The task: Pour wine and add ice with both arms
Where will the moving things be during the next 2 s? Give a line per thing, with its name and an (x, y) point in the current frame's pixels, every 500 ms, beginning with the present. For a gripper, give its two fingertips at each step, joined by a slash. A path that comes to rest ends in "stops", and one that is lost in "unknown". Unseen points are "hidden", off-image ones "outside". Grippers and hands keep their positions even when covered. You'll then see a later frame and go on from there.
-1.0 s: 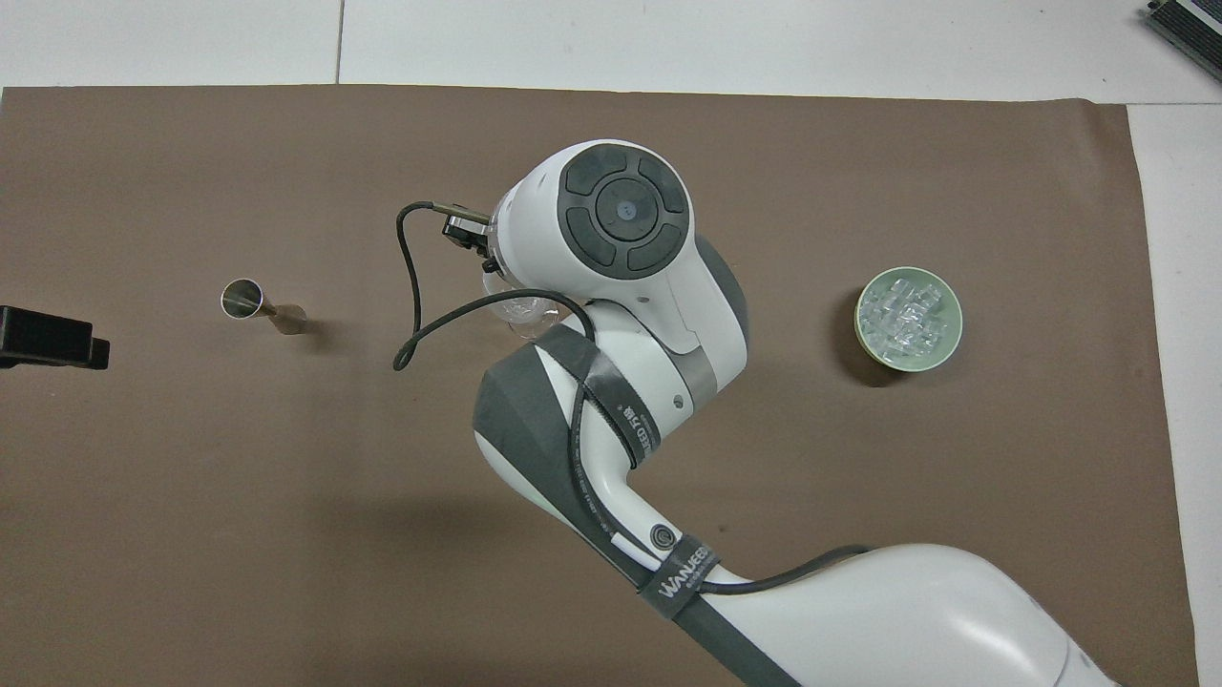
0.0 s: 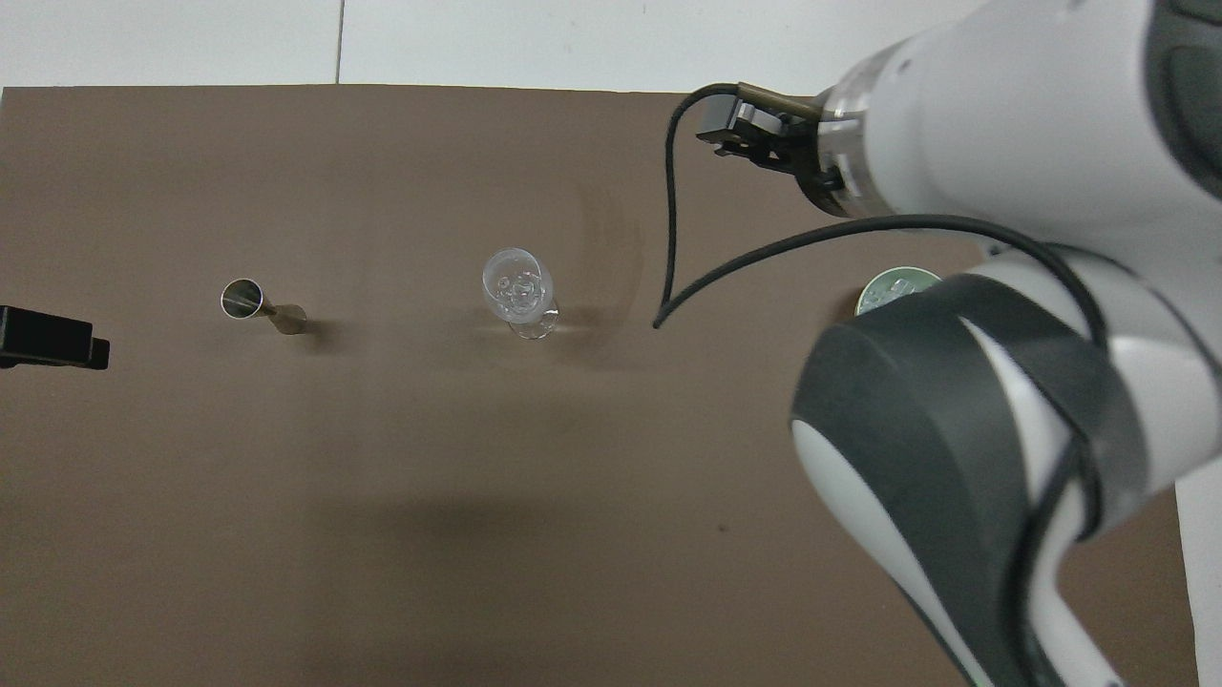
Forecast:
robot's right gripper: (819, 185)/(717, 143) (1073, 253)/(943, 229) (1151, 304)/(1025, 297) (1132, 345)/(1011, 353) (1111, 352)/(995, 360)

